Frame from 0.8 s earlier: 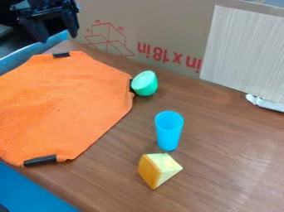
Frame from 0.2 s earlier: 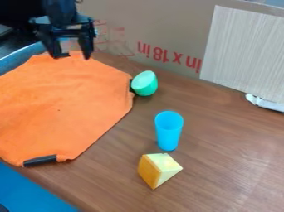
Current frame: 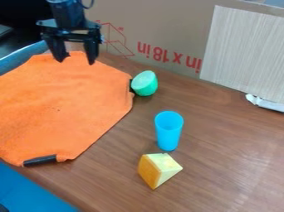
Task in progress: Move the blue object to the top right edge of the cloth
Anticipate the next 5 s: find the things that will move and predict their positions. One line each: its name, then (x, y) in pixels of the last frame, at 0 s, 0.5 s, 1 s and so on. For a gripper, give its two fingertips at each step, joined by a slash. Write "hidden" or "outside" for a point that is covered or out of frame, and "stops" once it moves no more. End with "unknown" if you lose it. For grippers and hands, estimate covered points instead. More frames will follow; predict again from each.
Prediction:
blue plastic cup: (169, 130) (169, 130) (169, 130) (169, 130) (169, 130) (169, 130) (163, 123) (147, 108) (133, 96) (120, 86) (107, 76)
black robot gripper: (60, 62)/(91, 65) (92, 77)/(122, 81) (122, 89)/(154, 96) (129, 95)/(161, 104) (139, 102)/(171, 113) (141, 112)/(166, 121) (138, 114)/(156, 120) (129, 106)/(138, 105) (117, 97)/(125, 93) (105, 87)/(113, 83) (94, 78)/(101, 73)

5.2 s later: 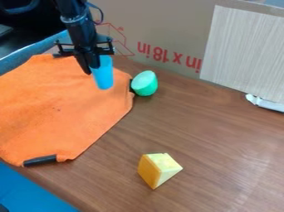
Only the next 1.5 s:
blue plastic cup: (102, 72) (101, 76) (102, 80) (102, 80)
black robot gripper: (89, 74)/(96, 69) (87, 79)/(95, 73) (85, 84)/(100, 77) (81, 68)/(109, 67)

